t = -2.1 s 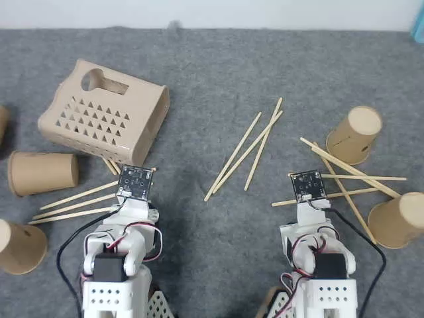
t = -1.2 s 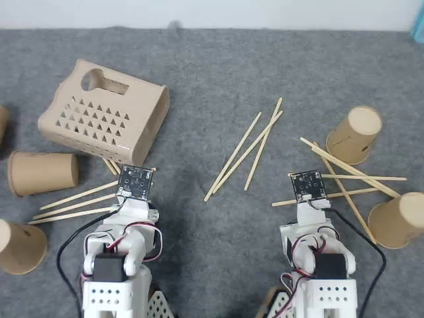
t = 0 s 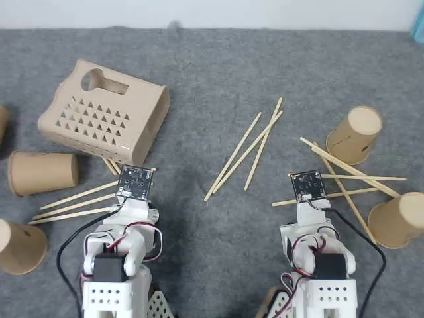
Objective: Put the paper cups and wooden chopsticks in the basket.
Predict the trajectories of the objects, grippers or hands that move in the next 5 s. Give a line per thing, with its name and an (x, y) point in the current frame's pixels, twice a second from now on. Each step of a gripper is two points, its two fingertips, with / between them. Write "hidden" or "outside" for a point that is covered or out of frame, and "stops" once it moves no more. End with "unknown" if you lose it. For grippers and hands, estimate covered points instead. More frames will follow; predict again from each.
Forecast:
beige plastic basket: (106, 113) (106, 113) (106, 113) (106, 113) (106, 113) (106, 113) (104, 114) (101, 115) (100, 117) (101, 118) (93, 120)
brown paper cup: (42, 173) (42, 173) (42, 173) (42, 173) (42, 173) (42, 173) (42, 173) (42, 173) (42, 173) (42, 174) (41, 182)
left gripper: (137, 201)/(143, 201) (137, 201)/(143, 201) (132, 196)/(138, 196) (106, 176)/(116, 175) (93, 147)/(117, 144) (109, 117)/(142, 117) (131, 116)/(161, 121) (134, 119)/(159, 124) (138, 119)/(160, 124) (145, 109)/(167, 113) (144, 108)/(157, 111)
right gripper: (297, 224)/(303, 223) (297, 224)/(303, 223) (298, 215)/(304, 214) (297, 198)/(304, 197) stops

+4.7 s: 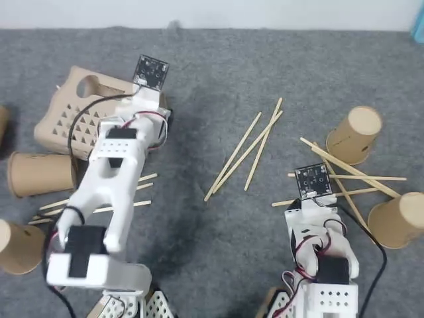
beige plastic basket: (101, 118) (87, 121) (107, 111) (160, 119) (157, 120) (157, 121) (157, 122) (157, 123) (195, 131) (209, 131) (202, 118)
brown paper cup: (42, 174) (40, 187) (40, 190) (40, 188) (40, 192) stops
wooden chopstick: (233, 156) (233, 156) (233, 156) (233, 156) (233, 156) (233, 156) (233, 156) (233, 156) (240, 158) (251, 160) (248, 159)
wooden chopstick: (248, 152) (248, 152) (248, 152) (248, 152) (248, 152) (248, 152) (248, 152) (248, 152) (250, 153) (256, 156) (256, 156)
left gripper: (147, 107)/(167, 111) (142, 108)/(150, 111) (156, 119)/(163, 122) (185, 134)/(192, 138) (181, 135)/(199, 146) (157, 131)/(174, 136) (132, 126)/(148, 127) (108, 121)/(122, 118) (140, 126)/(148, 127) (155, 123)/(163, 125) (137, 112)/(172, 117)

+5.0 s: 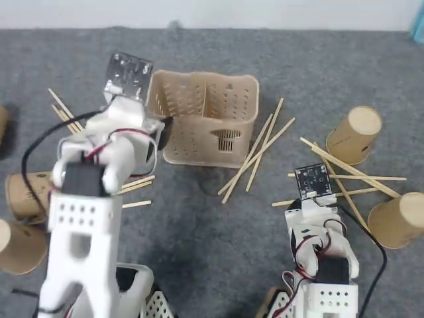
brown paper cup: (40, 192) (40, 192) (40, 192) (40, 192) (40, 192) (40, 190) (40, 186) stops
left gripper: (137, 112)/(172, 117) (119, 144)/(158, 152) (34, 178)/(52, 170) outside (0, 172)/(2, 164) outside outside outside outside outside outside

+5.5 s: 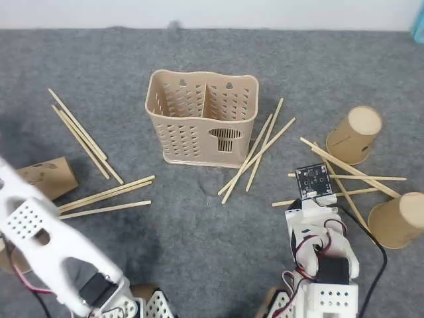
brown paper cup: hidden hidden hidden (7, 109) (72, 95) (137, 81) (203, 68) (213, 83) (224, 99) (228, 105) (228, 105)
left gripper: outside outside outside (0, 109)/(15, 93) (68, 98)/(87, 87) (136, 86)/(160, 80) (204, 74)/(233, 74) (192, 99)/(215, 101) (181, 124)/(196, 128) (150, 151)/(159, 153) (140, 164)/(146, 165)

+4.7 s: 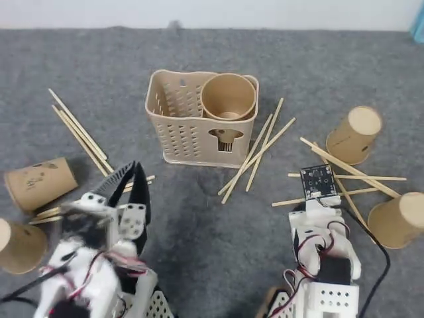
brown paper cup: (399, 221) (399, 221) (399, 221) (399, 221) (399, 221) (399, 221) (405, 223) (414, 231) (418, 252) stops
left gripper: (133, 162)/(139, 162) (145, 166)/(151, 167) (146, 167)/(152, 168) stops
right gripper: (303, 202)/(310, 201) (307, 207)/(314, 206) (375, 213)/(382, 217) outside outside outside outside outside outside outside outside

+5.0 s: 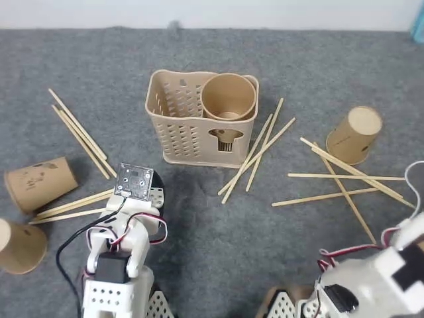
brown paper cup: (418, 252) hidden hidden (418, 252) (418, 252) (419, 247) (423, 233) (421, 240) (419, 256) hidden hidden

